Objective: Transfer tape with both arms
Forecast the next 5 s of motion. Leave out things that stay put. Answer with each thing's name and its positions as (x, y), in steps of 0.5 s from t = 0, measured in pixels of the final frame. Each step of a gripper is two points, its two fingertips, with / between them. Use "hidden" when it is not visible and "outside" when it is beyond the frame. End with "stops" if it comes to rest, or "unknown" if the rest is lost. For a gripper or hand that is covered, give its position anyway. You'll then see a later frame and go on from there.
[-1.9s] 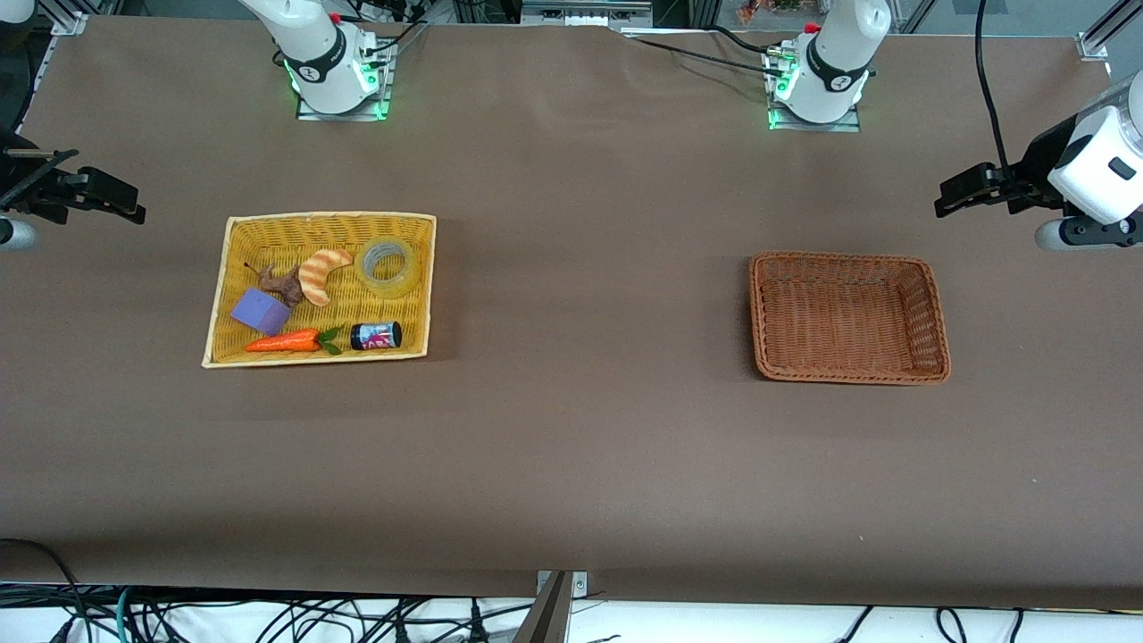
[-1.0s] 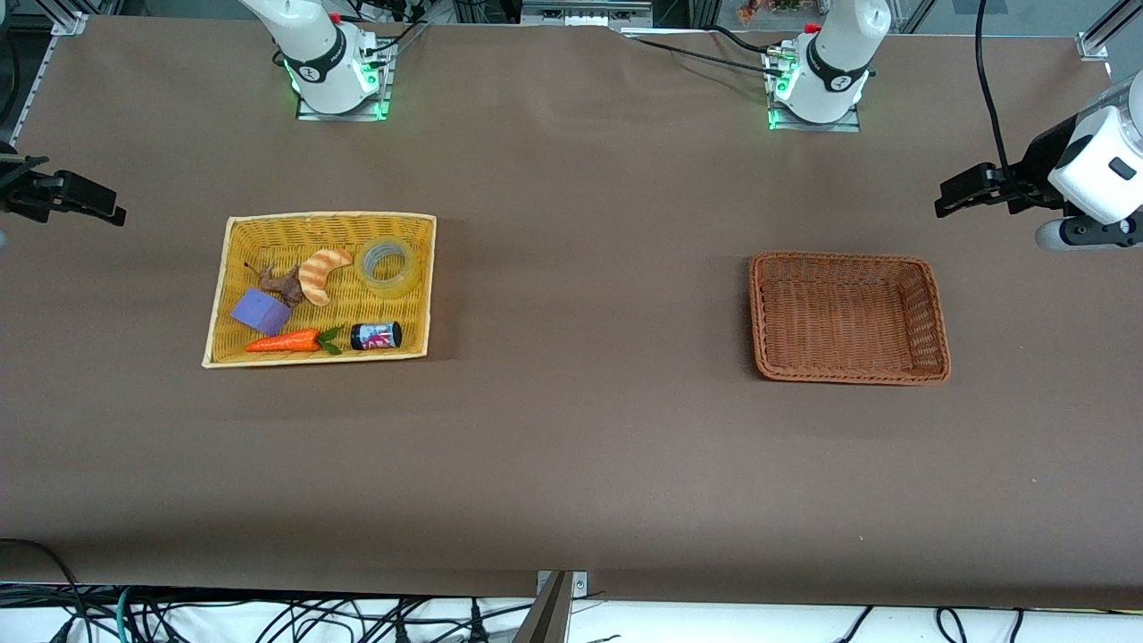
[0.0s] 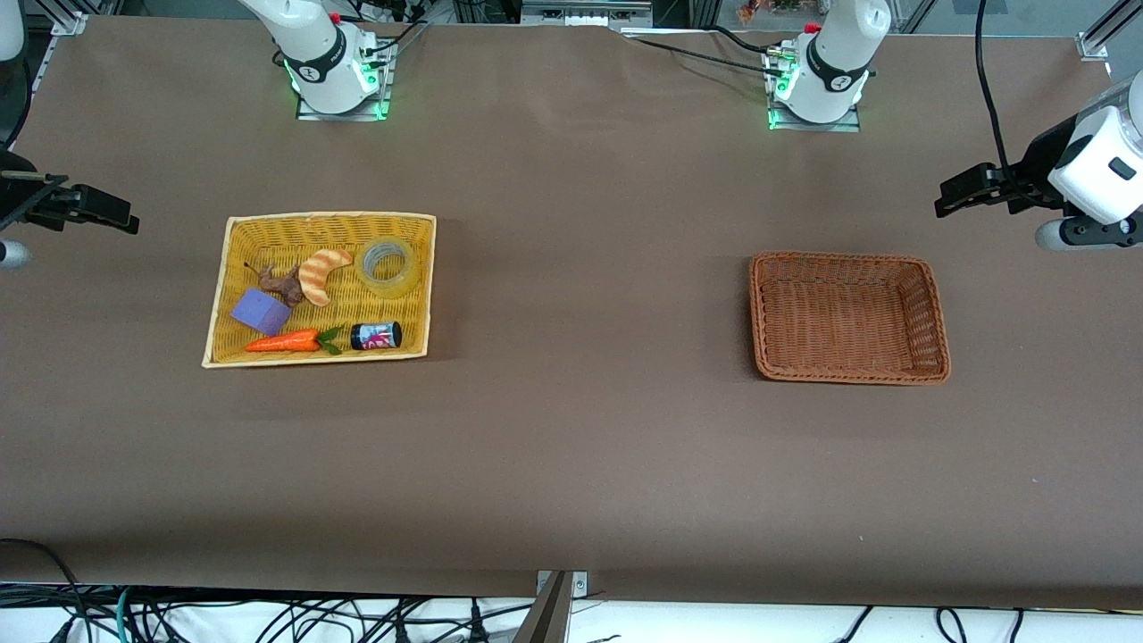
yellowish tape roll: (388, 266) (388, 266) (388, 266) (388, 266) (388, 266) (390, 267) (397, 270) (441, 256) (561, 266) (620, 293) (629, 299)
robot's left gripper: (939, 209)/(1005, 207) (938, 210)/(1004, 208) (944, 218)/(1011, 215) (928, 213)/(995, 213) (918, 243)/(984, 241) (911, 246)/(979, 244) (903, 253)/(968, 252) (894, 254)/(958, 254) (859, 296)/(918, 296) (805, 321)/(858, 323) (715, 306)/(764, 303)
robot's right gripper: (66, 224)/(134, 227) (72, 225)/(138, 228) (122, 223)/(185, 220) (249, 278)/(301, 266) (332, 289)/(376, 273) (355, 286)/(382, 278) (362, 284)/(372, 281) (392, 262)/(403, 259) (552, 273)/(563, 272) (595, 302)/(616, 300) (458, 308)/(509, 309)

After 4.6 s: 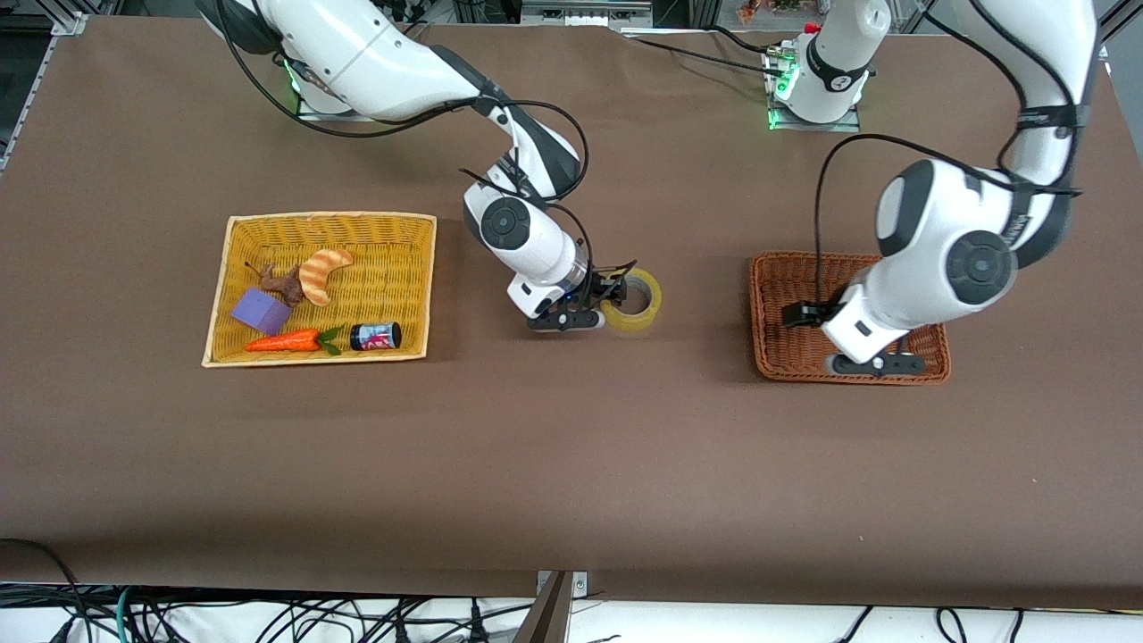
yellowish tape roll: (630, 298) (629, 299) (628, 299) (627, 300) (627, 300) (714, 299) (803, 299) (850, 303) (837, 317) stops
robot's left gripper: (790, 320)/(842, 321) (697, 302)/(746, 299) (649, 282)/(693, 276) (632, 285)/(676, 279) (634, 291)/(671, 289) (649, 299)/(659, 298) (790, 298)/(802, 300) (875, 313)/(887, 317) (855, 326)/(866, 330) (850, 331)/(861, 335) (865, 310)/(907, 323)
robot's right gripper: (590, 303)/(617, 301) (419, 310)/(472, 311) (251, 322)/(310, 317) (141, 267)/(208, 261) (119, 226)/(189, 224) stops

